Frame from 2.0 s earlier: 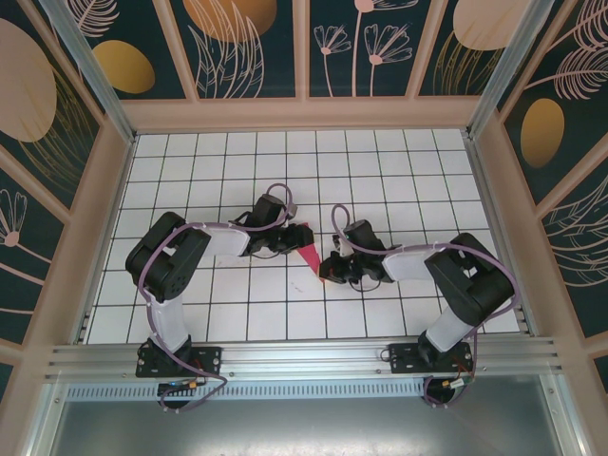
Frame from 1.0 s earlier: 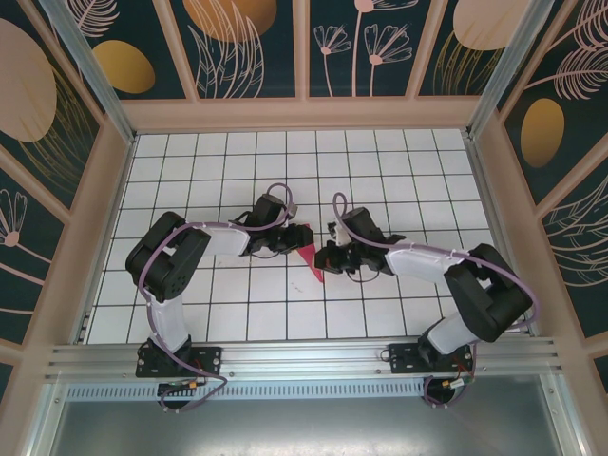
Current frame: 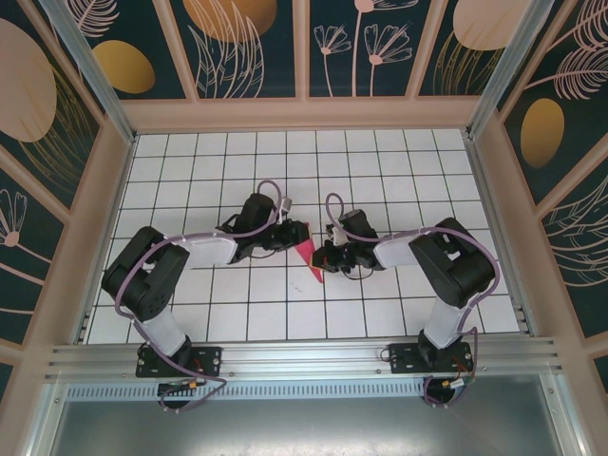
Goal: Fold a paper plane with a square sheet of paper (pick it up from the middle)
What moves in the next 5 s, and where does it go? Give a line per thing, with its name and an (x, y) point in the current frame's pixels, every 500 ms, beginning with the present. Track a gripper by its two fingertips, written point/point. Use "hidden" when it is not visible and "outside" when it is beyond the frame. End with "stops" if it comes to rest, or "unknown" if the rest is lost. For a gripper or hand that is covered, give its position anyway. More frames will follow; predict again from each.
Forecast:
red paper plane: (306, 247) (306, 247) (306, 247) (306, 247) (306, 247) (306, 247) (304, 249) (302, 250) (301, 250) (300, 250) (293, 253)
robot's left gripper: (305, 237)/(311, 235) (308, 253)/(312, 251) (300, 240)/(305, 239) (292, 231)/(297, 229) (284, 222)/(290, 220) (284, 226)/(290, 223) (291, 239)/(299, 235) (281, 245)/(293, 239) (283, 249)/(296, 242) (286, 248)/(296, 242) (282, 251)/(283, 250)
robot's right gripper: (311, 264)/(312, 265) (311, 264)/(312, 265) (312, 265)/(313, 265) (312, 266)/(313, 266) (312, 265)/(313, 265) (311, 265)/(312, 265) (307, 266)/(309, 267) (316, 243)/(321, 244) (311, 251)/(316, 253) (305, 255)/(310, 256) (292, 258)/(297, 258)

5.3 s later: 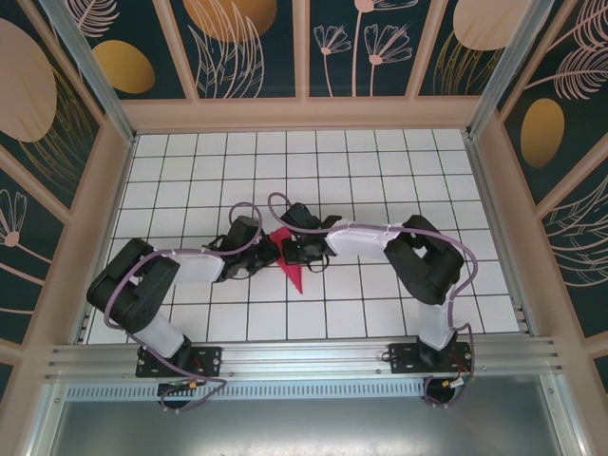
red paper plane: (287, 256) (296, 250) (306, 245) (313, 241) (313, 240) (313, 240) (312, 237) (310, 233) (313, 230) stops
robot's left gripper: (277, 254)/(279, 253) (267, 244)/(279, 237) (262, 241)/(275, 233) (262, 244)/(276, 236) (263, 245)/(277, 237) (263, 245)/(277, 237) (255, 239)/(270, 230) (253, 240)/(268, 232) (253, 239)/(268, 230) (219, 225)/(247, 214) (152, 229)/(185, 214)
robot's right gripper: (289, 258)/(292, 257) (308, 241)/(308, 241) (314, 237)/(321, 237) (313, 242)/(323, 242) (312, 242)/(321, 241) (312, 243)/(321, 242) (311, 240)/(320, 239) (309, 234)/(321, 233) (309, 230)/(326, 227) (369, 179)/(394, 184) (420, 210)/(445, 219)

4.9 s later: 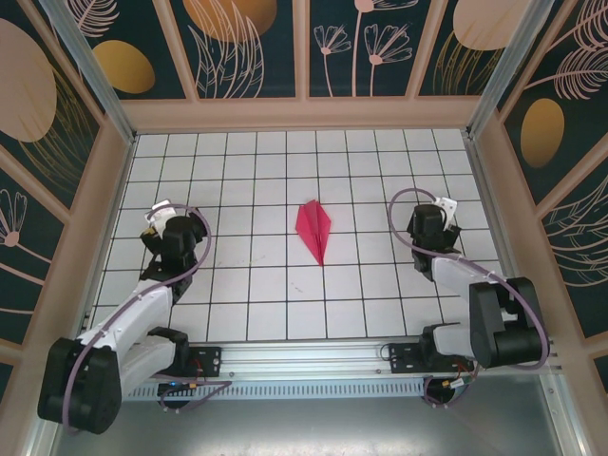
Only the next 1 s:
robot's left gripper: (156, 228)/(189, 212) (156, 220)/(190, 211) (154, 213)/(185, 204)
robot's right gripper: (423, 216)/(448, 226) (413, 211)/(438, 215) (411, 206)/(443, 211)

